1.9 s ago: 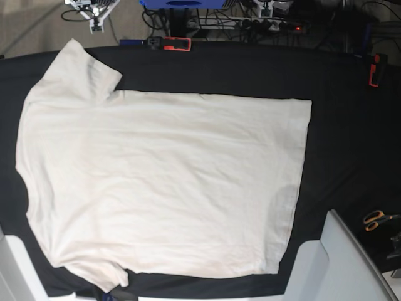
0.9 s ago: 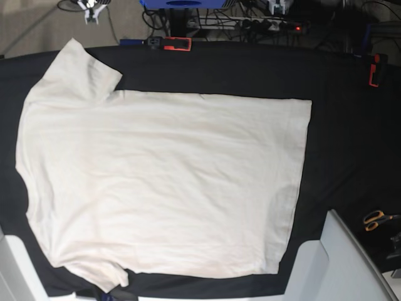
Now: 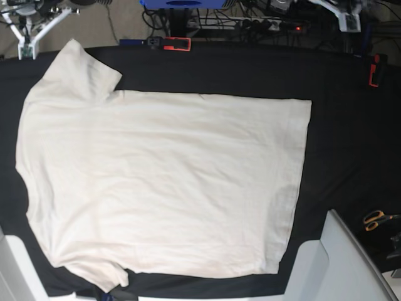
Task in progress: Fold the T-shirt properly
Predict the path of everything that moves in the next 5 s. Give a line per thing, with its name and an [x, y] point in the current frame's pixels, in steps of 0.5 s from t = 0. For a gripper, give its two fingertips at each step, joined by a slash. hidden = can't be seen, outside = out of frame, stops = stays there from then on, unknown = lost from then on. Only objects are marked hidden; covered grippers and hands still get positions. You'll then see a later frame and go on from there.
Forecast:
robot's left gripper: [327, 30]/[327, 30] [356, 59]/[355, 59] [358, 65]/[358, 65] [357, 61]/[357, 61] [357, 61]/[357, 61] [356, 63]/[356, 63] [356, 65]/[355, 65] [348, 76]/[347, 76] [343, 90]/[334, 97] [319, 98]/[310, 106] [311, 104]/[303, 112]
robot's right gripper: [44, 32]/[44, 32] [59, 72]/[38, 74] [67, 69]/[53, 65] [55, 69]/[41, 65] [55, 72]/[42, 67] [60, 72]/[47, 68] [72, 68]/[60, 66] [64, 65]/[64, 65] stops

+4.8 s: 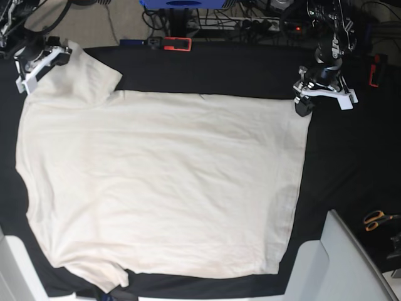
white T-shirt: [157, 176] [157, 176] [157, 176] [157, 177] [158, 177] [157, 187] [158, 195] [158, 200] [158, 205] [158, 209] [158, 211]
robot's left gripper: [311, 105]/[302, 113] [310, 109]/[302, 117] [307, 112]/[299, 120] [294, 114]/[293, 114] [298, 116]/[297, 117] [298, 144]/[297, 145] [292, 157]/[291, 158] [290, 167]/[289, 167] [291, 175]/[290, 175] [291, 188]/[290, 188] [289, 195]/[288, 195]
robot's right gripper: [65, 65]/[65, 65] [63, 65]/[62, 65] [63, 65]/[62, 65] [63, 65]/[62, 65] [57, 87]/[56, 87] [43, 131]/[42, 131] [50, 158]/[49, 158] [53, 178]/[52, 178] [52, 190]/[52, 190] [50, 203]/[49, 203] [49, 215]/[48, 215]

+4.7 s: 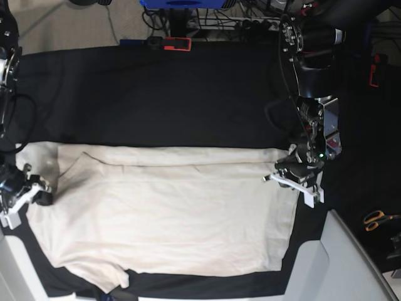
robot's left gripper: [283, 184]/[282, 184] [291, 195]/[290, 195] [289, 198]/[288, 199] [307, 205]/[284, 216] [328, 213]/[294, 225] [329, 144]/[295, 151] [323, 130]/[294, 142] [325, 130]/[296, 142] [326, 132]/[297, 145] [326, 132]/[296, 145] [326, 146]/[297, 160]
robot's right gripper: [49, 206]/[49, 206] [49, 217]/[49, 217] [49, 217]/[49, 217] [57, 218]/[41, 212] [16, 209]/[3, 199] [26, 150]/[19, 135] [27, 164]/[25, 149] [21, 169]/[21, 151] [16, 168]/[16, 151] [25, 166]/[25, 160] [26, 164]/[26, 163]

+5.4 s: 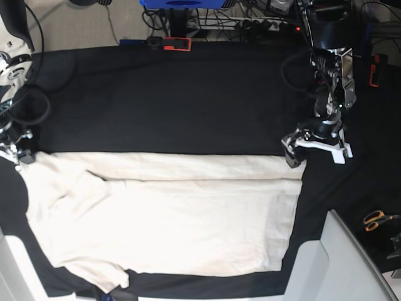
white T-shirt: [157, 213] [157, 213] [157, 213] [157, 213] [157, 213] [157, 207] [158, 199] [156, 177] [154, 158] [153, 143] [154, 142]
robot's left gripper: [318, 148]/[292, 165] [307, 162]/[283, 181] [299, 164]/[280, 180] [299, 163]/[288, 176] [298, 166]/[287, 179] [291, 167]/[291, 168] [295, 143]/[295, 143] [300, 119]/[299, 119] [302, 96]/[301, 97] [304, 88]/[303, 88] [304, 83]/[303, 83]
robot's right gripper: [27, 164]/[27, 163] [27, 164]/[26, 163] [26, 164]/[26, 163] [26, 160]/[26, 159] [26, 158]/[26, 158] [26, 159]/[26, 158] [20, 154]/[19, 153] [12, 131]/[12, 131] [8, 101]/[7, 100] [15, 85]/[15, 85] [15, 86]/[14, 85]

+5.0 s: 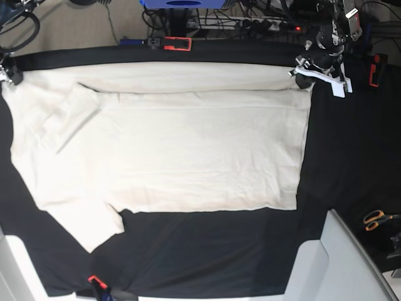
robot's left gripper: [304, 83]/[303, 83] [305, 83]/[304, 83] [312, 78]/[306, 82] [339, 57]/[331, 64] [373, 98]/[364, 103] [339, 146]/[328, 148] [341, 141]/[330, 143] [341, 141]/[330, 143] [341, 143]/[330, 145] [340, 140]/[329, 142] [339, 140]/[328, 142]
robot's right gripper: [15, 86]/[14, 85] [15, 86]/[15, 85] [16, 90]/[11, 80] [9, 73]/[3, 63] outside [13, 181]/[4, 173] [23, 170]/[12, 163] [18, 161]/[17, 160] [27, 162]/[26, 162] [35, 164]/[34, 164] [42, 147]/[40, 147]

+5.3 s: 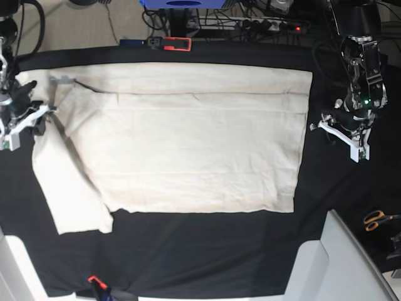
robot's left gripper: [339, 140]/[328, 142] [337, 135]/[327, 137] [338, 135]/[327, 137] [338, 135]/[327, 137] [338, 135]/[327, 137] [338, 135]/[327, 137] [338, 136]/[327, 138] [337, 174]/[316, 183] [310, 190]/[283, 196] [303, 183]/[284, 187] [291, 182]/[284, 183]
robot's right gripper: [41, 138]/[39, 138] [42, 156]/[26, 153] [42, 169]/[29, 162] [42, 163]/[29, 155] [41, 160]/[32, 155] [54, 172]/[44, 168] [47, 169]/[46, 168] [46, 168]/[45, 167] [46, 167]/[45, 167] [43, 167]/[42, 167] [44, 164]/[43, 164]

